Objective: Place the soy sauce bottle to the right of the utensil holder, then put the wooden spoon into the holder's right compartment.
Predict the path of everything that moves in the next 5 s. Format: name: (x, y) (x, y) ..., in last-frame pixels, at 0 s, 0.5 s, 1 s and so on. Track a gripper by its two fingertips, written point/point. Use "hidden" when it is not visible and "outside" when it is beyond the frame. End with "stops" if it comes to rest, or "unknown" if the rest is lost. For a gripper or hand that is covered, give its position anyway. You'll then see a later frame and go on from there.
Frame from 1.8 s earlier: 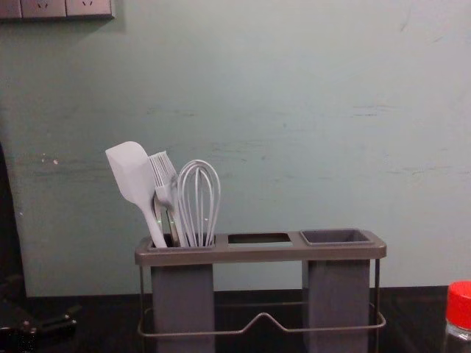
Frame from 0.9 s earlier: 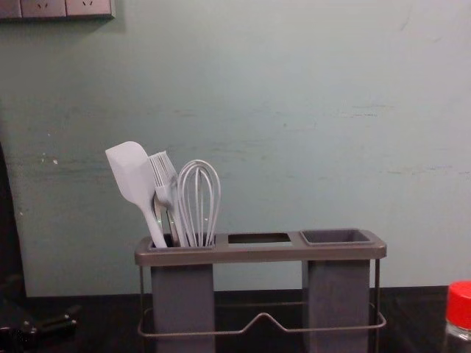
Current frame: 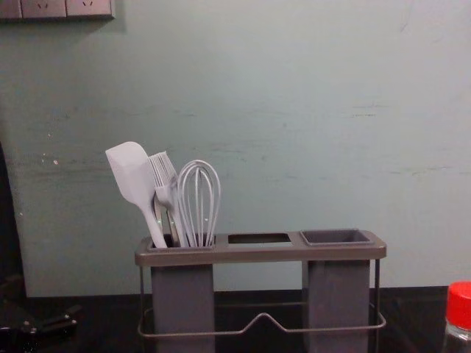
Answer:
robot's right gripper: outside outside outside outside (442, 327)/outside (422, 329)/(456, 288) (429, 318)/(447, 296) (437, 305)/(452, 289) outside outside outside

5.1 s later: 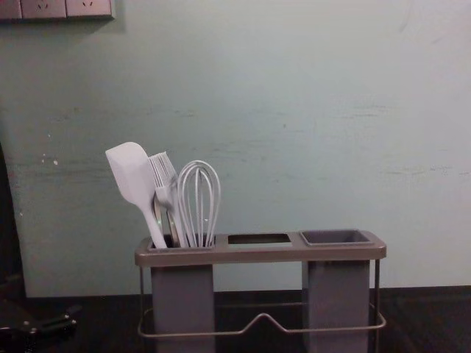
soy sauce bottle with red cap: hidden hidden hidden (443, 292) (429, 291) (418, 289) (413, 294) stops
robot's right gripper: outside outside (451, 235)/(466, 225) (415, 237)/(432, 227) (402, 235)/(419, 227) (393, 233)/(410, 225) (388, 236)/(405, 228) (386, 228)/(422, 211) (394, 206)/(438, 183) (397, 235)/(441, 201) (380, 301)/(423, 255)

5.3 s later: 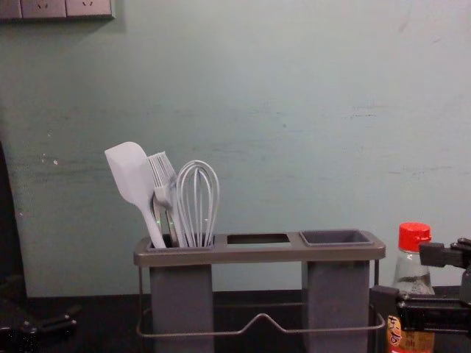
robot's right gripper: (379, 301)/(422, 255) (376, 314)/(417, 272) outside outside outside outside outside outside outside outside outside

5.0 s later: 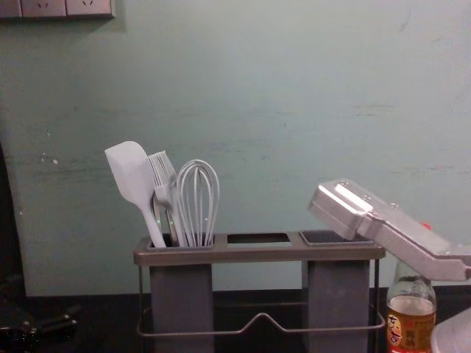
wooden spoon: hidden hidden hidden hidden (396, 285) (429, 193) (422, 141) (388, 106) (360, 101) (338, 111) (318, 124)
robot's right gripper: outside outside outside outside (327, 266)/(375, 234) (356, 147)/(411, 126) (362, 54)/(421, 38) (334, 34)/(390, 21) (309, 31)/(360, 21) (281, 52)/(329, 43) (273, 62)/(320, 53)

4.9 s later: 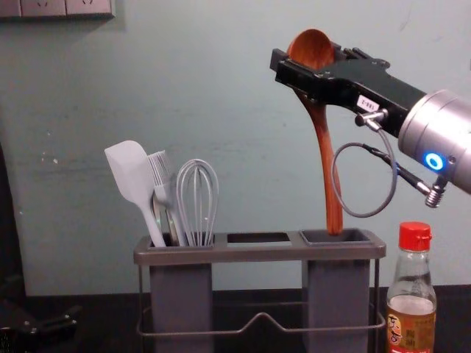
wooden spoon: (320, 120) (311, 143) (316, 178) (318, 209) (321, 224) (325, 235) (326, 240) stops
robot's right gripper: (276, 60)/(322, 51) (266, 83)/(312, 73) (271, 120)/(317, 109) (275, 149)/(320, 138) (277, 164)/(322, 153) (273, 162)/(327, 150) (289, 111)/(348, 99) (327, 119)/(394, 103) (393, 228)/(465, 200) outside outside

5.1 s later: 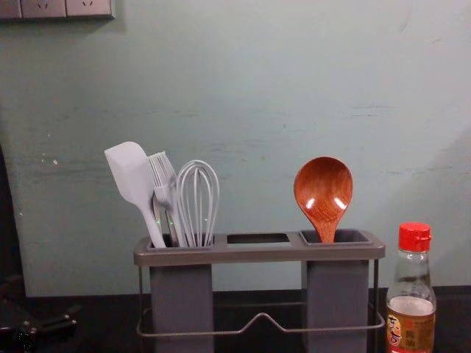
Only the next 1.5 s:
robot's right gripper: outside (463, 286)/outside stops

